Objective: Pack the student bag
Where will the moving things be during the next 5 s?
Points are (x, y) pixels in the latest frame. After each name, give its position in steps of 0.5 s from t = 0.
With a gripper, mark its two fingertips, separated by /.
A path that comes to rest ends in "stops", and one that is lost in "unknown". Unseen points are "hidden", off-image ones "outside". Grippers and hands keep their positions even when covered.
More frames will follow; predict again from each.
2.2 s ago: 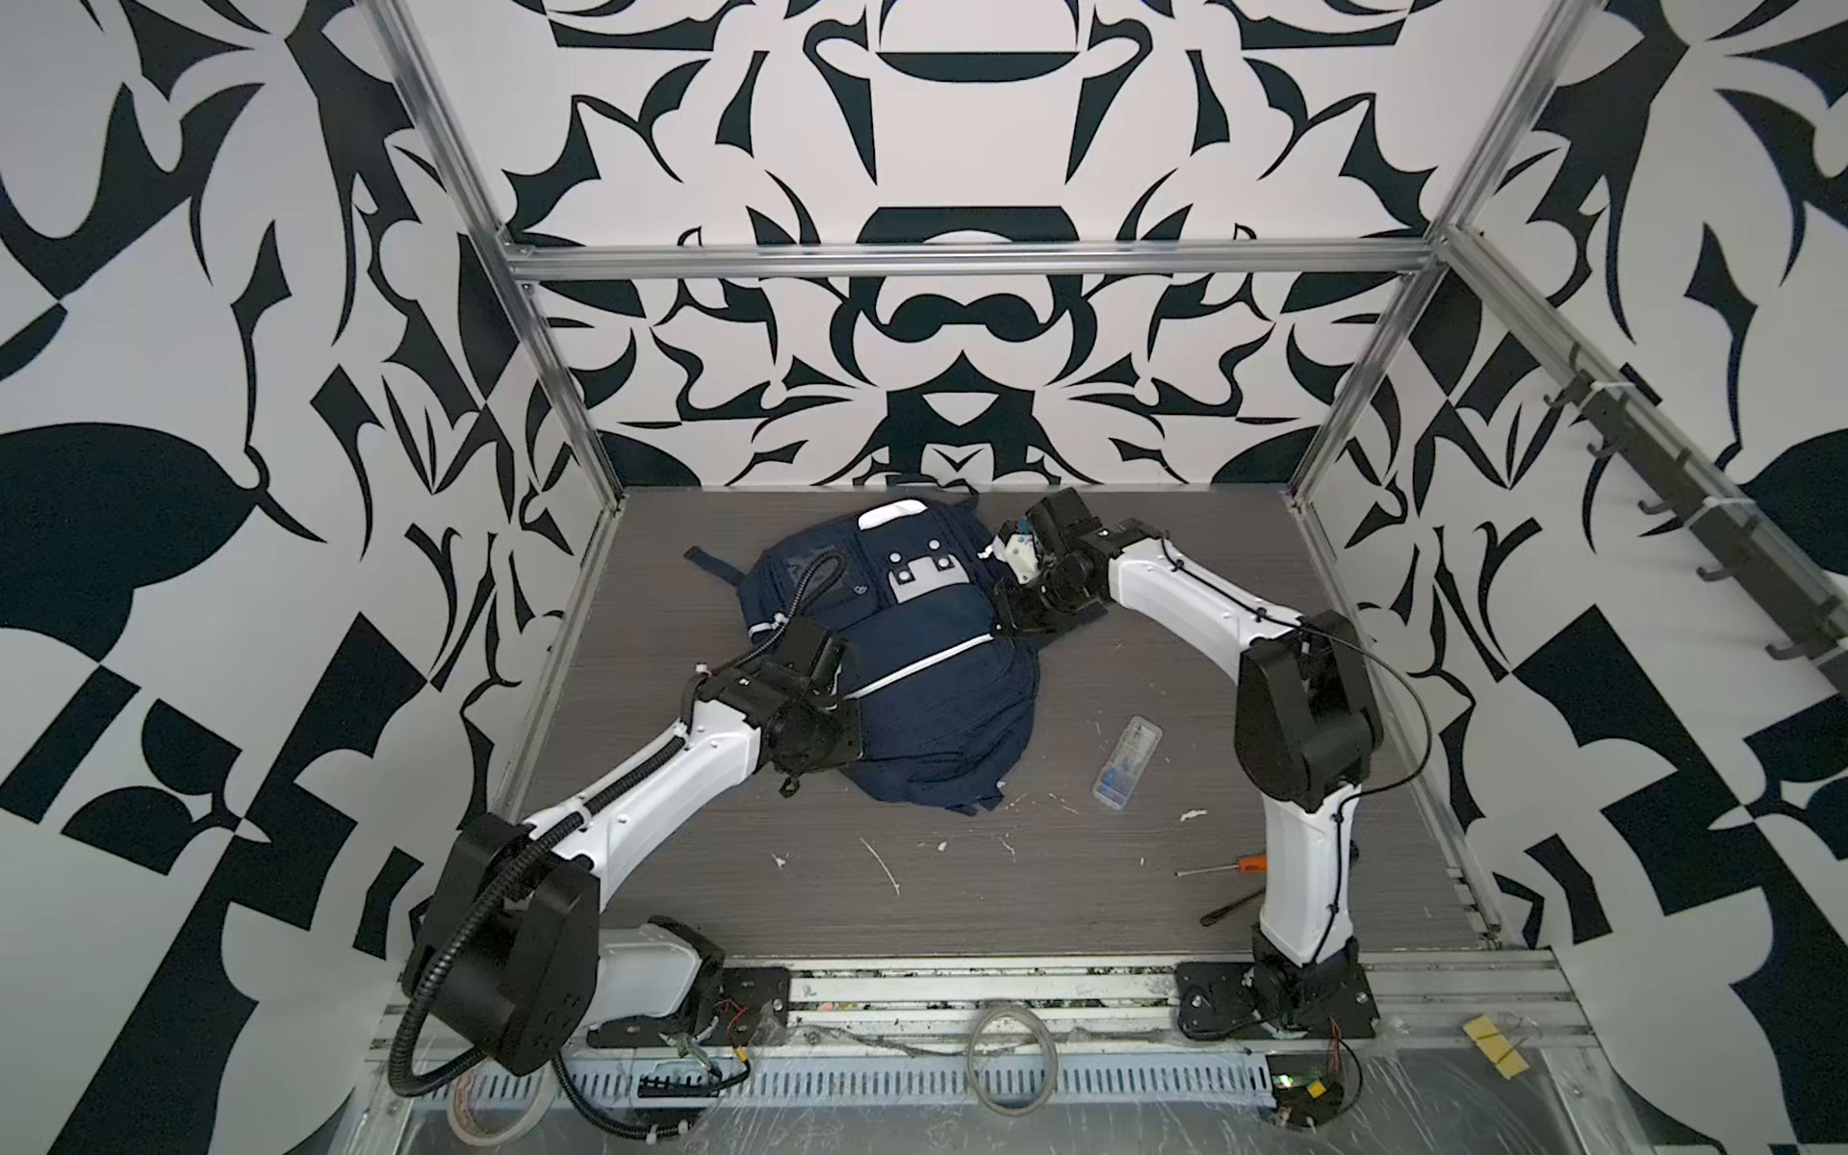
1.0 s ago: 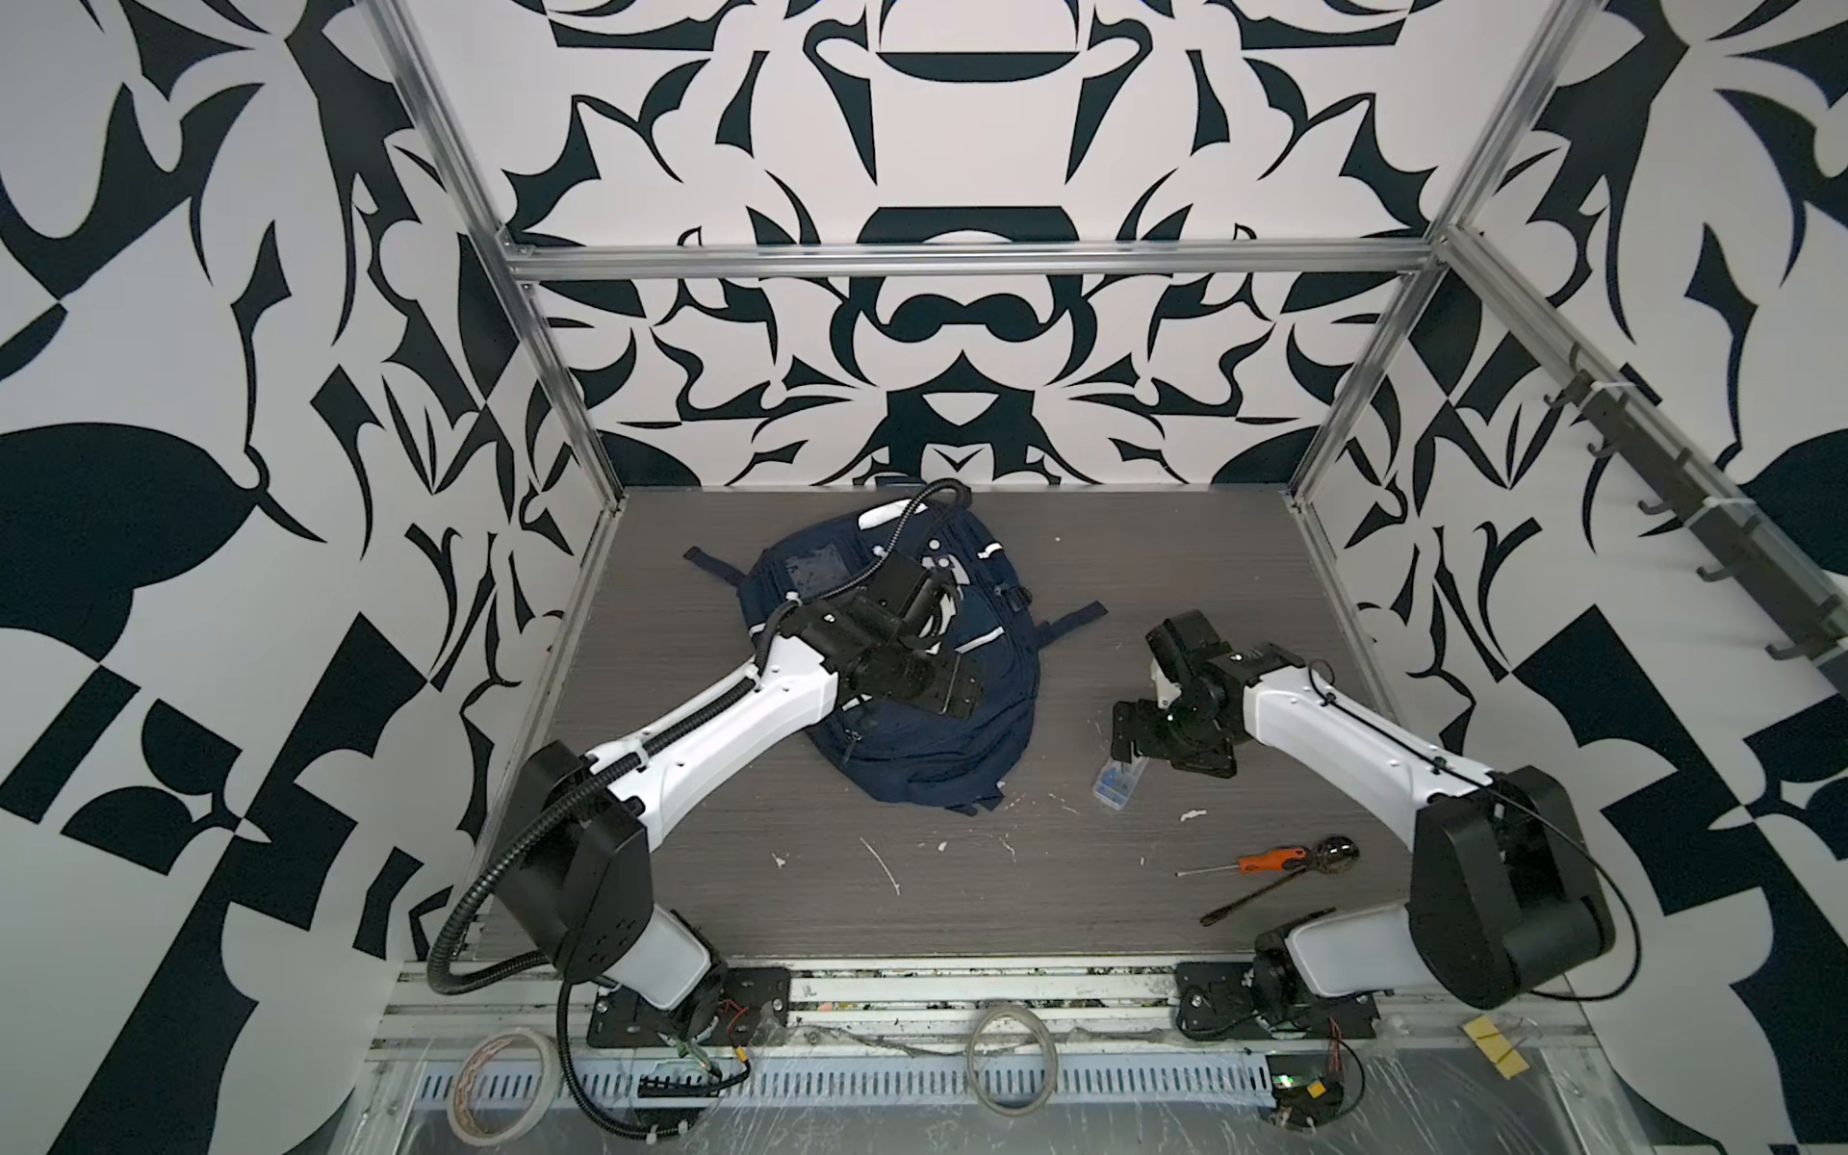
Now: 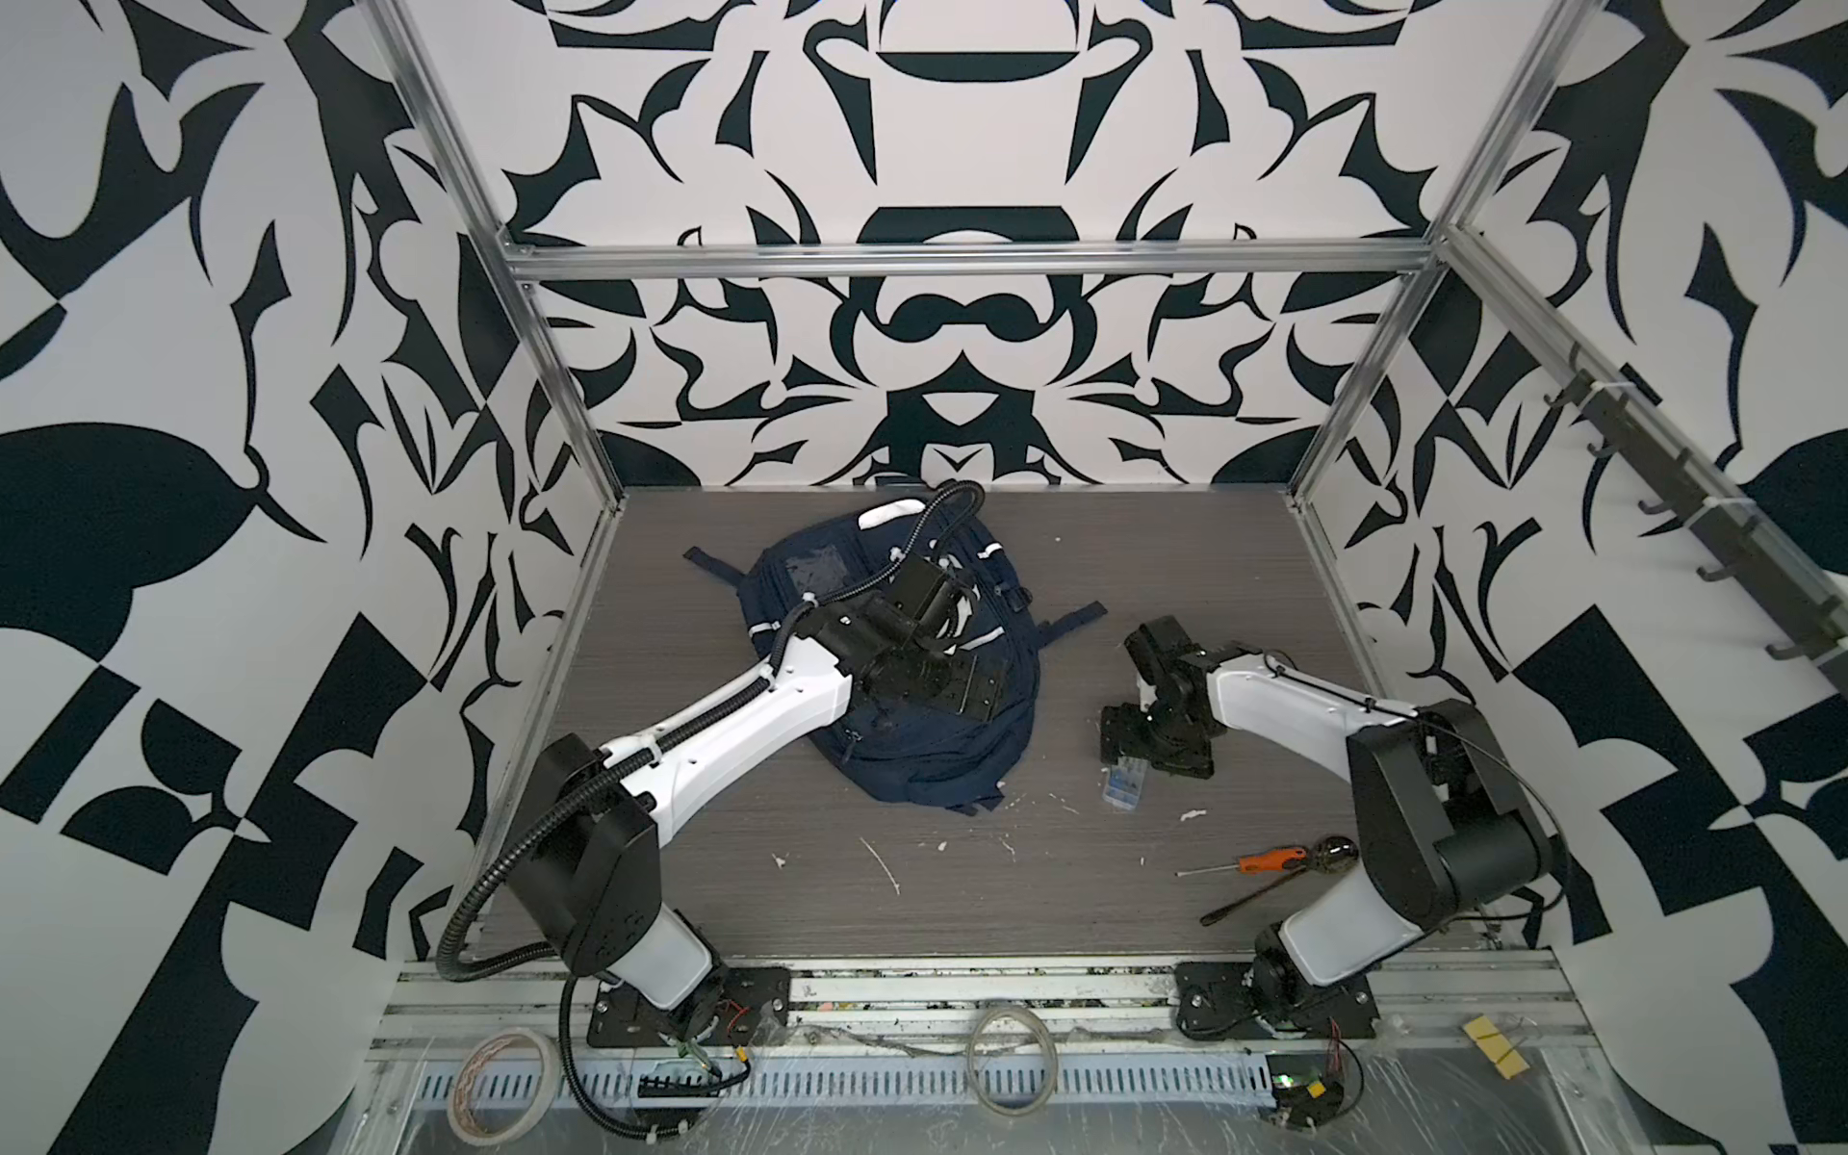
navy blue backpack: (901, 647) (901, 647) (901, 647) (901, 647) (901, 647) (901, 647) (902, 649) (916, 667) (930, 684) stops
left gripper: (985, 716)/(1002, 681) (985, 716)/(1002, 681) (984, 719)/(1001, 684) (975, 708)/(993, 675) (959, 667)/(979, 639) (954, 670)/(974, 647) (935, 684)/(954, 666) (944, 700)/(958, 687) (964, 709)/(975, 698) stops

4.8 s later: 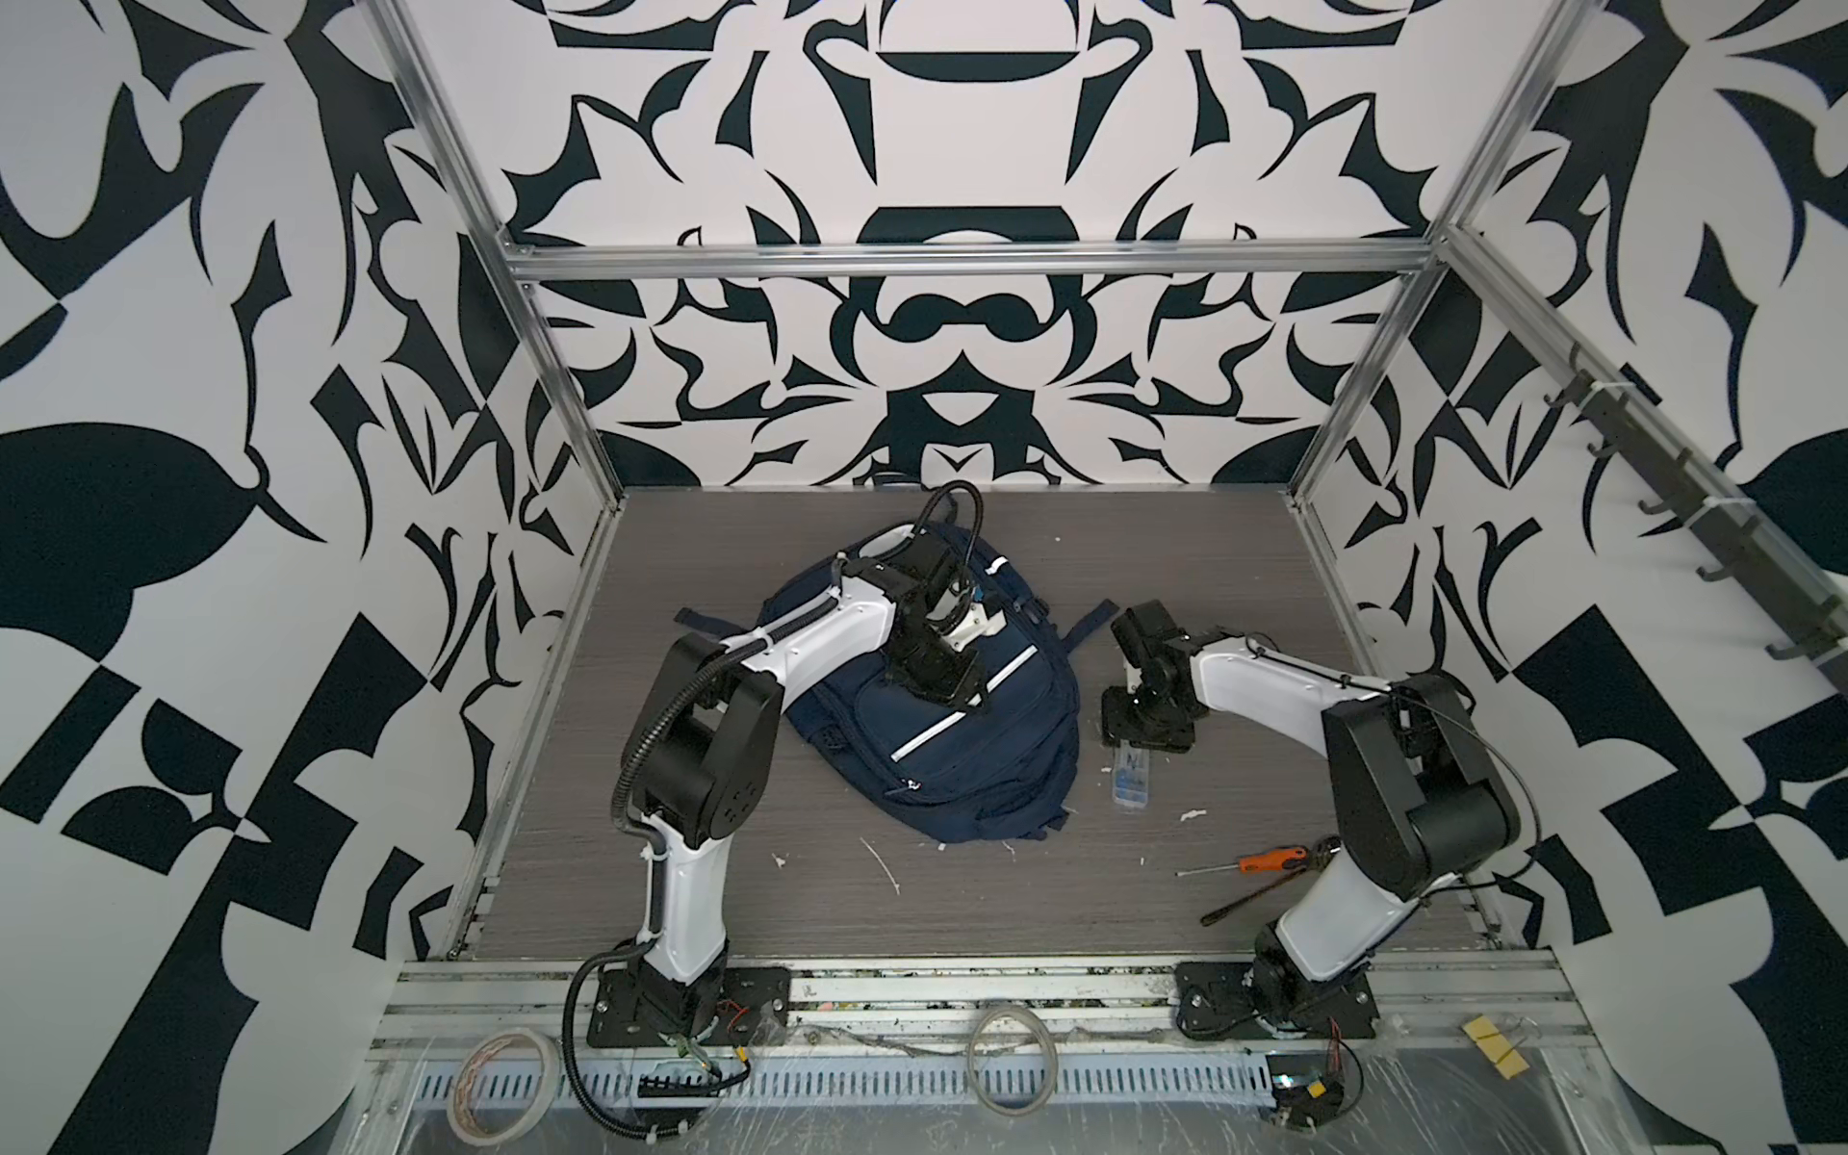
clear plastic pencil case: (1129, 759) (1129, 759) (1129, 759) (1105, 705) (1065, 674) (1025, 644) hidden hidden hidden hidden hidden
left gripper: (967, 707)/(979, 696) (981, 683)/(992, 672) (952, 638)/(958, 627) (961, 616)/(964, 605) (977, 608)/(978, 597) (993, 601)/(993, 589) (993, 595)/(993, 583) (993, 598)/(993, 586) (996, 601)/(996, 589) (999, 602)/(999, 590) (995, 617)/(997, 599)
right gripper: (1103, 696)/(1106, 742) (1103, 693)/(1106, 739) (1108, 709)/(1111, 739) (1090, 656)/(1093, 677) (1059, 629)/(1062, 648) (1028, 603)/(1031, 621) (1028, 598)/(1031, 615) (1028, 601)/(1031, 618) (1039, 606)/(1042, 629) (1055, 617)/(1059, 652) (1066, 669)/(1072, 702)

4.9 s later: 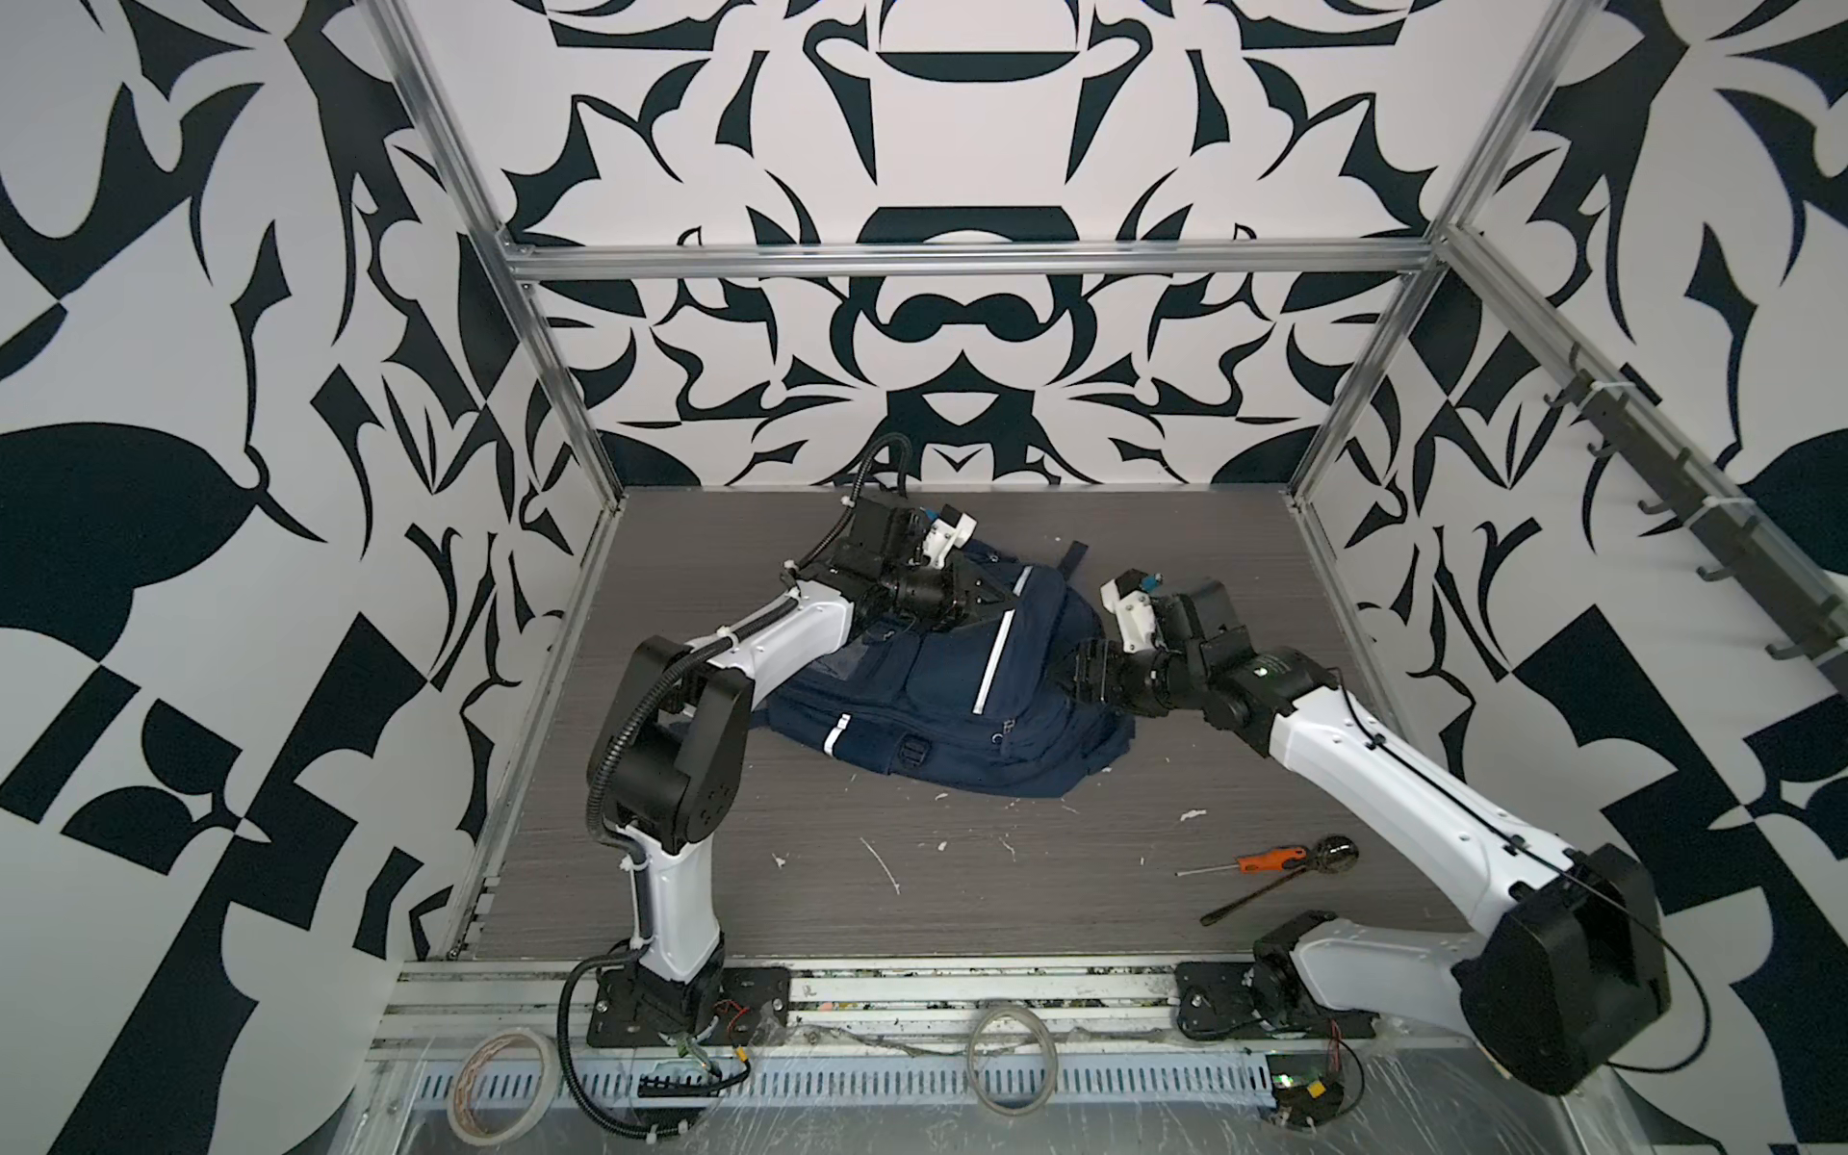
navy blue backpack: (941, 667) (941, 665) (941, 664) (952, 662) (959, 661) (961, 661) (967, 662) (979, 663) stops
left gripper: (1008, 609)/(1008, 595) (946, 646)/(954, 615) (911, 680)/(921, 648) (919, 707)/(930, 683) (952, 684)/(963, 664) (957, 678)/(969, 661) (956, 684)/(967, 669) (971, 665)/(981, 651) (985, 650)/(994, 636) (995, 657)/(1003, 642) (993, 666)/(1001, 651)
right gripper: (1071, 661)/(1077, 696) (1046, 698)/(1054, 729) (1021, 725)/(1031, 754) (1016, 737)/(1026, 764) (1033, 733)/(1042, 759) (1051, 737)/(1058, 761) (1064, 745)/(1069, 766) (1071, 747)/(1075, 769) (1079, 747)/(1082, 771) (1090, 745)/(1093, 768) (1105, 743)/(1108, 766)

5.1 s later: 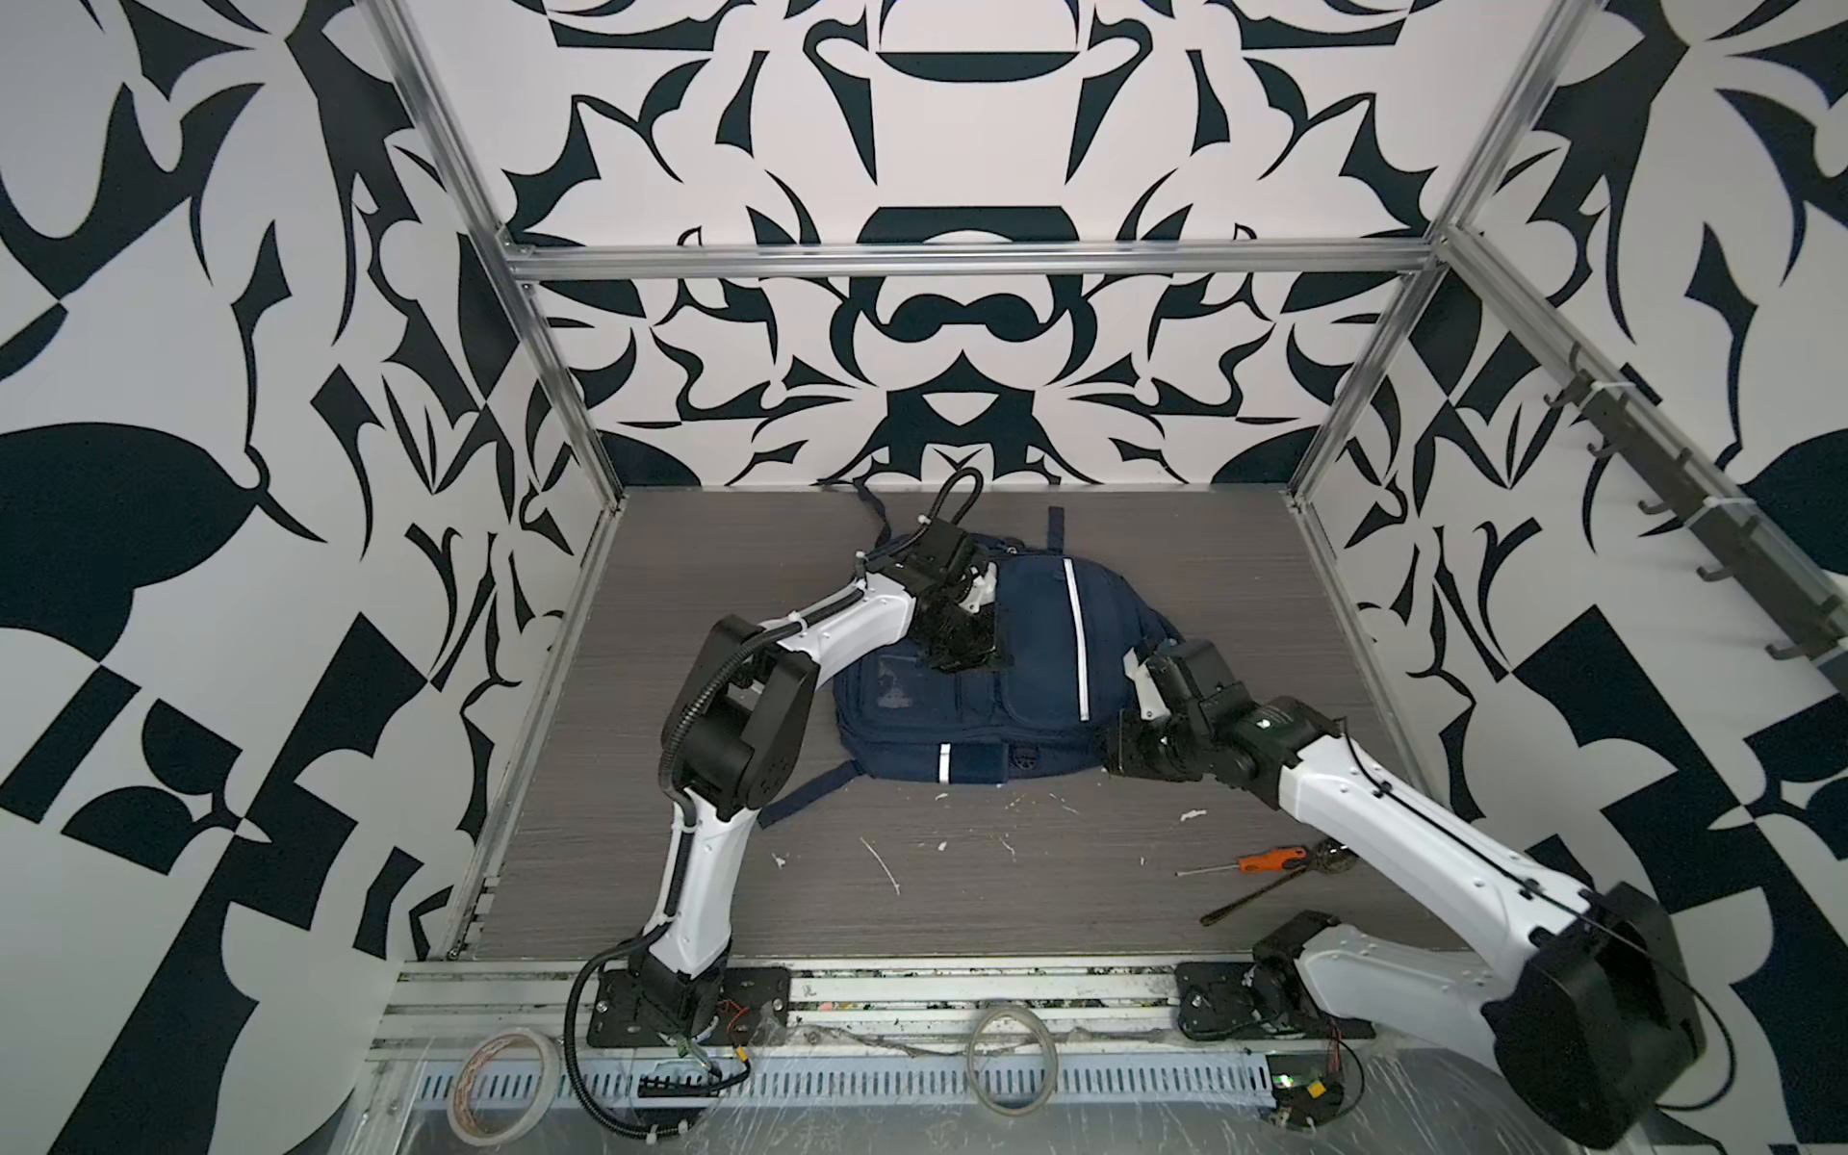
navy blue backpack: (993, 664) (964, 661) (961, 661) (957, 665) (946, 681) (962, 696) (932, 693) (922, 669) (959, 662) (979, 650) (992, 650)
left gripper: (990, 667)/(999, 653) (962, 650)/(967, 635) (958, 648)/(964, 634) (954, 649)/(960, 635) (946, 662)/(952, 647) (924, 627)/(935, 586) (884, 824)/(914, 767) (848, 784)/(869, 731) (859, 731)/(874, 695) (868, 709)/(880, 681) (864, 686)/(875, 662)
right gripper: (1109, 742)/(1112, 765) (1115, 722)/(1120, 745) (1100, 714)/(1106, 735) (1092, 707)/(1097, 727) (1106, 702)/(1112, 723) (1126, 684)/(1135, 707) (1083, 717)/(1092, 740) (1042, 746)/(1054, 772) (1039, 759)/(1059, 785) (1048, 730)/(1077, 765) (1048, 714)/(1077, 749)

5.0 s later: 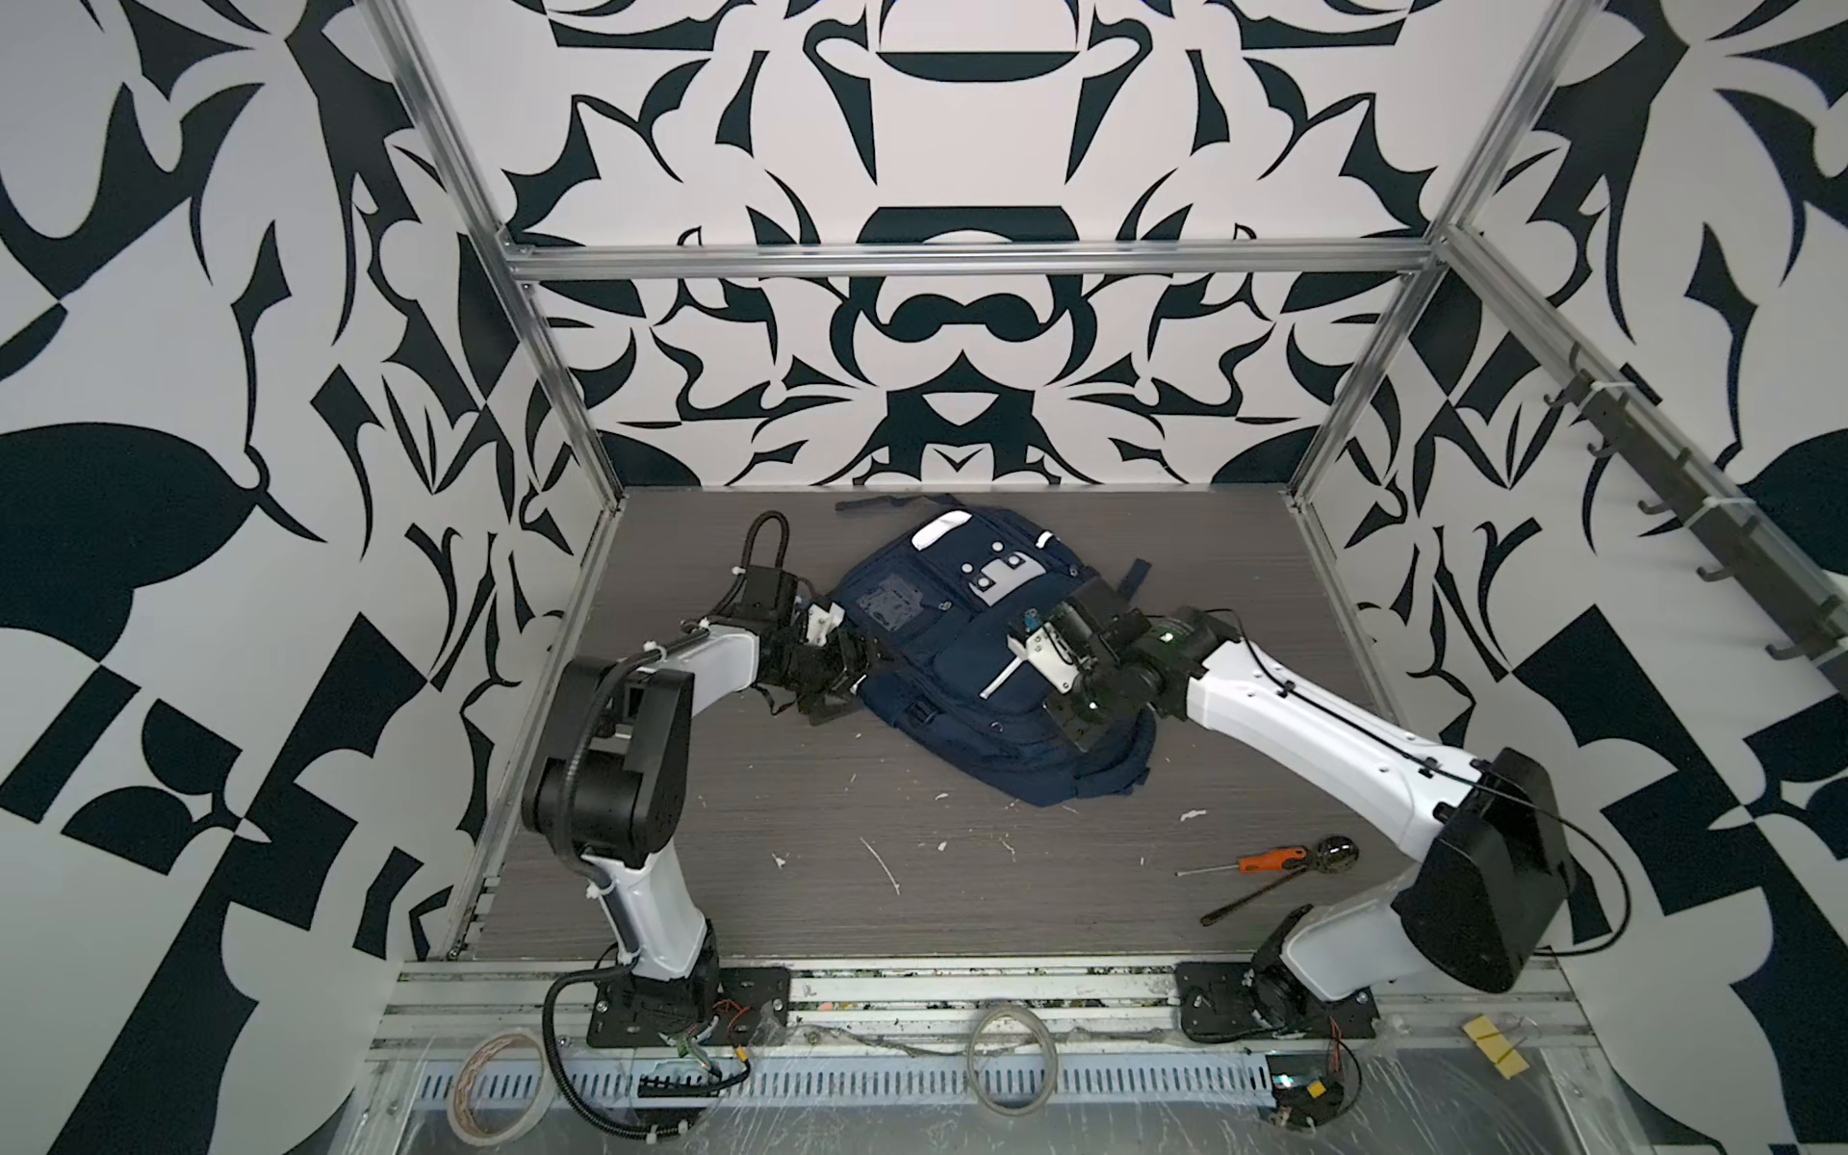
navy blue backpack: (993, 650) (963, 647) (951, 639) (955, 636) (936, 635) (927, 639) (927, 644) (925, 651) (928, 655) (946, 655) (949, 655)
left gripper: (863, 684)/(875, 661) (863, 766)/(875, 717) (876, 749)/(880, 722) (870, 732)/(873, 714) (841, 721)/(842, 705) (816, 714)/(817, 687) (802, 703)/(812, 662) (846, 723)/(856, 688) (846, 744)/(849, 721) (841, 726)/(842, 707) (837, 716)/(837, 701)
right gripper: (1048, 713)/(1077, 748) (989, 706)/(1008, 730) (954, 702)/(971, 725) (970, 707)/(987, 732) (1019, 688)/(1034, 712) (1042, 680)/(1059, 706) (1039, 683)/(1062, 714) (1005, 707)/(1026, 736) (976, 725)/(999, 754) (976, 732)/(999, 761) (994, 726)/(1017, 755)

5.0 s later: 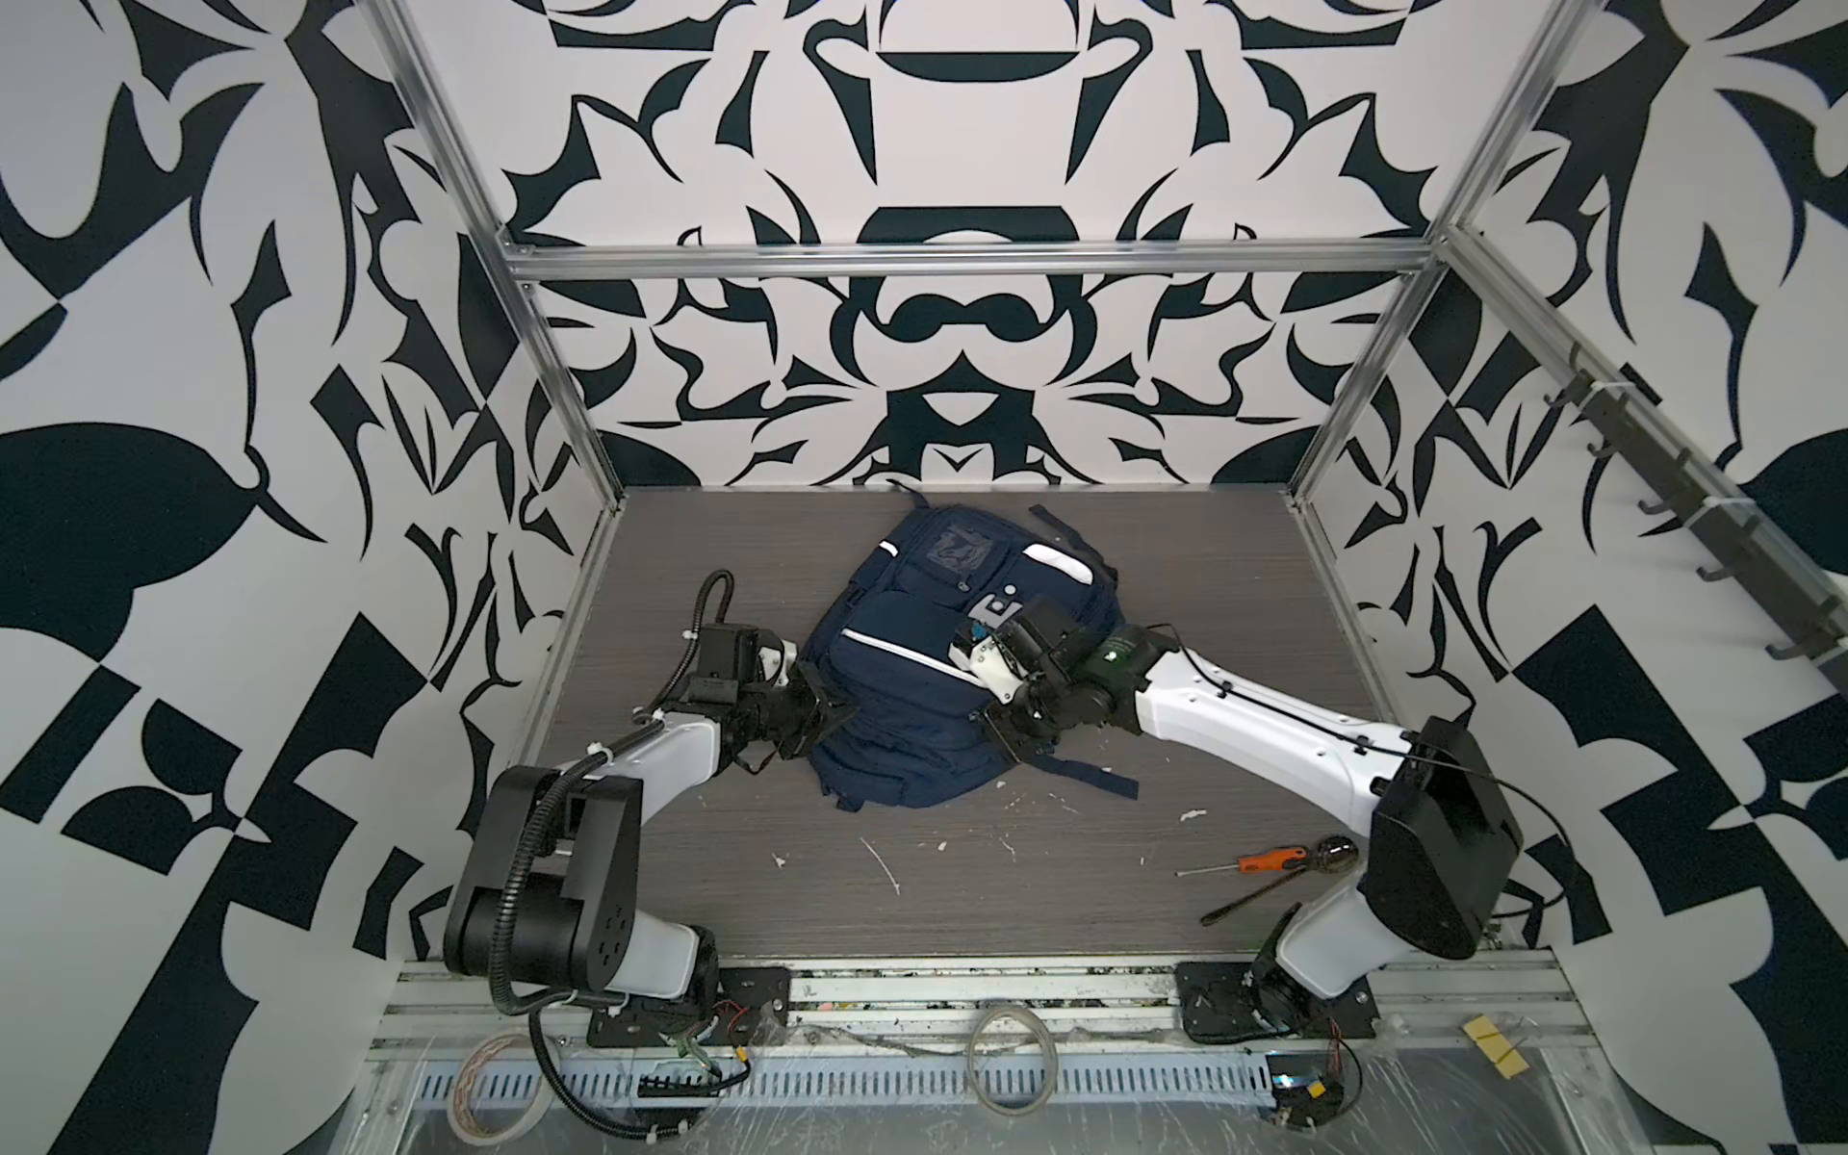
navy blue backpack: (950, 655) (939, 654) (934, 655) (937, 663) (935, 668) (935, 679) stops
left gripper: (837, 716)/(837, 702) (830, 712)/(830, 698) (825, 713)/(827, 695) (822, 720)/(830, 692) (804, 683)/(812, 652) (815, 717)/(819, 691) (826, 751)/(826, 731) (826, 719)/(829, 687) (783, 709)/(773, 654) (758, 756)/(753, 698) (761, 761)/(758, 703)
right gripper: (993, 728)/(1016, 757) (1004, 704)/(1025, 733) (1030, 682)/(1046, 712) (1079, 662)/(1085, 695) (1103, 646)/(1101, 679) (1080, 636)/(1082, 665) (1057, 627)/(1063, 650) (1068, 609)/(1074, 641) (1184, 653)/(1175, 701) (1205, 712)/(1198, 764) (1193, 716)/(1187, 765)

